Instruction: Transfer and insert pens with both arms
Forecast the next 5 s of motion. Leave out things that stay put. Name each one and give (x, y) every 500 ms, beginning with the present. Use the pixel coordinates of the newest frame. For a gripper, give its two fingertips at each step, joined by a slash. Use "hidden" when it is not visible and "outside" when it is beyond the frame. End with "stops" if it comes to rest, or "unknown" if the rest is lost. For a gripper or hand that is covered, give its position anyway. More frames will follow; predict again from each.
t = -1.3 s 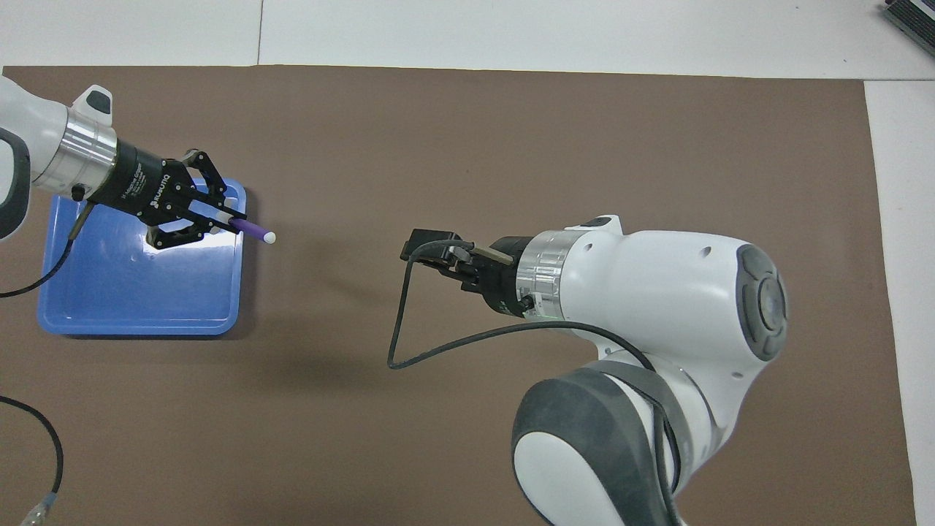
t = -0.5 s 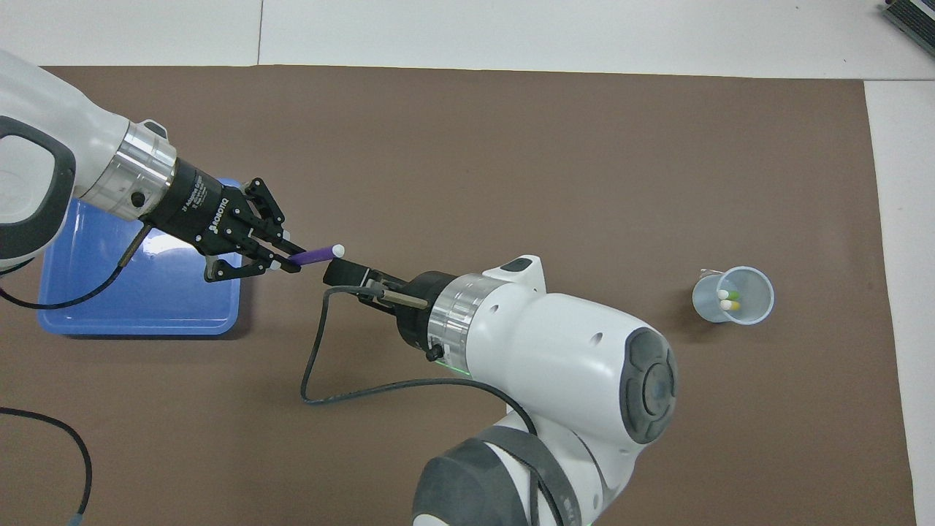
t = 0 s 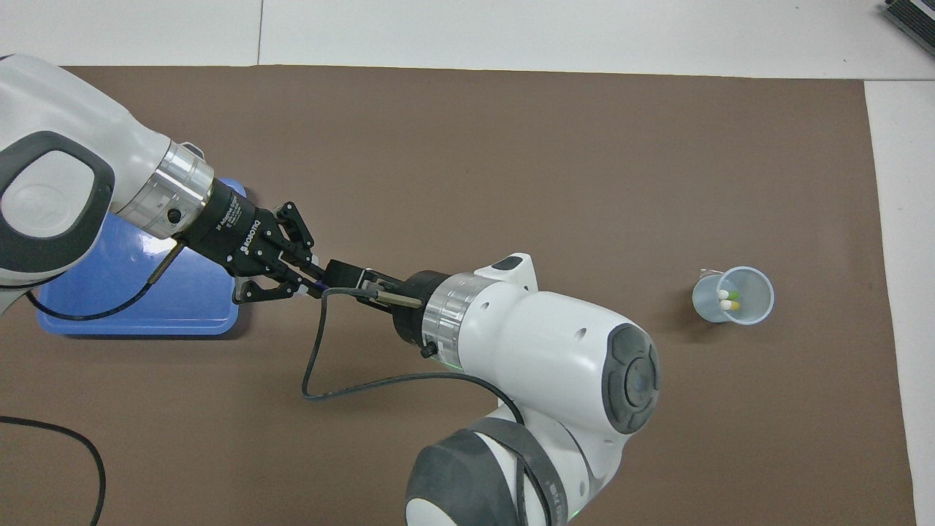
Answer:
purple pen with white tip: (339, 285) (355, 293) (358, 300) (358, 302) (358, 302) (359, 302) (359, 302) (360, 302) (368, 301) (454, 305) hidden
robot's left gripper: (331, 286)/(327, 297) (342, 297)/(338, 308) (345, 302)/(341, 313) (347, 303)/(343, 313) (348, 302)/(344, 313) (349, 301)/(345, 312) (348, 300)/(344, 311) (351, 301)/(347, 312) (349, 288)/(337, 322) (325, 274)/(299, 337) (254, 268)/(215, 325)
robot's right gripper: (396, 286)/(341, 265) (399, 283)/(345, 263) (391, 286)/(342, 269) (391, 300)/(342, 284) (398, 300)/(348, 286) (402, 299)/(351, 286) (390, 299)/(355, 290) (374, 295)/(362, 292) (382, 295)/(370, 292) (502, 292)/(491, 293) (656, 299)/(646, 306)

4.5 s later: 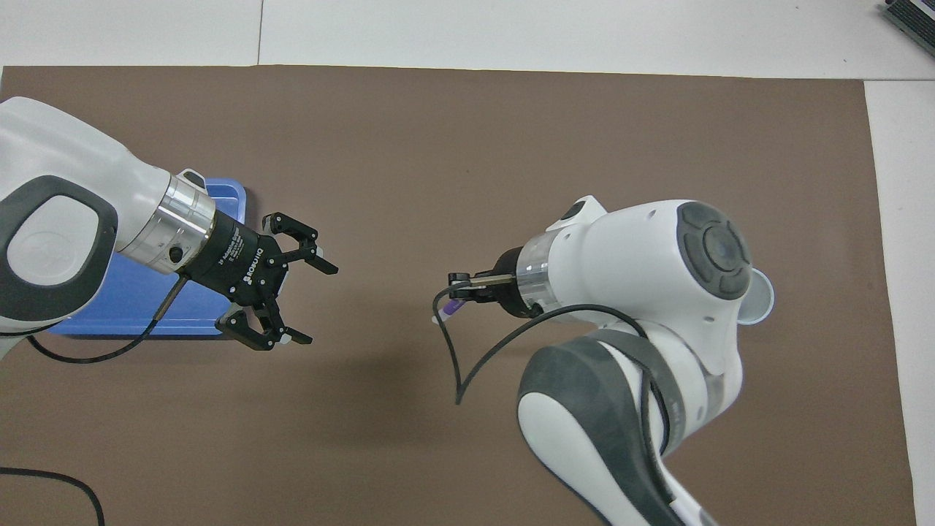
purple pen with white tip: (454, 305) hidden hidden (735, 279) (730, 290) stops
robot's left gripper: (325, 274)/(299, 337) (253, 268)/(215, 325) (176, 265)/(122, 306) (106, 249)/(45, 282) (111, 224)/(44, 250) (84, 212)/(8, 232) (43, 236)/outside (72, 234)/outside (79, 236)/outside (78, 242)/outside (82, 243)/outside
robot's right gripper: (503, 292)/(492, 293) (657, 299)/(646, 305) (731, 277)/(725, 287) (744, 269)/(739, 279) (753, 266)/(743, 285) (787, 241)/(752, 295) (795, 256)/(735, 296) (798, 262)/(730, 292) (807, 248)/(739, 272) (808, 250)/(740, 273) (839, 245)/(766, 266)

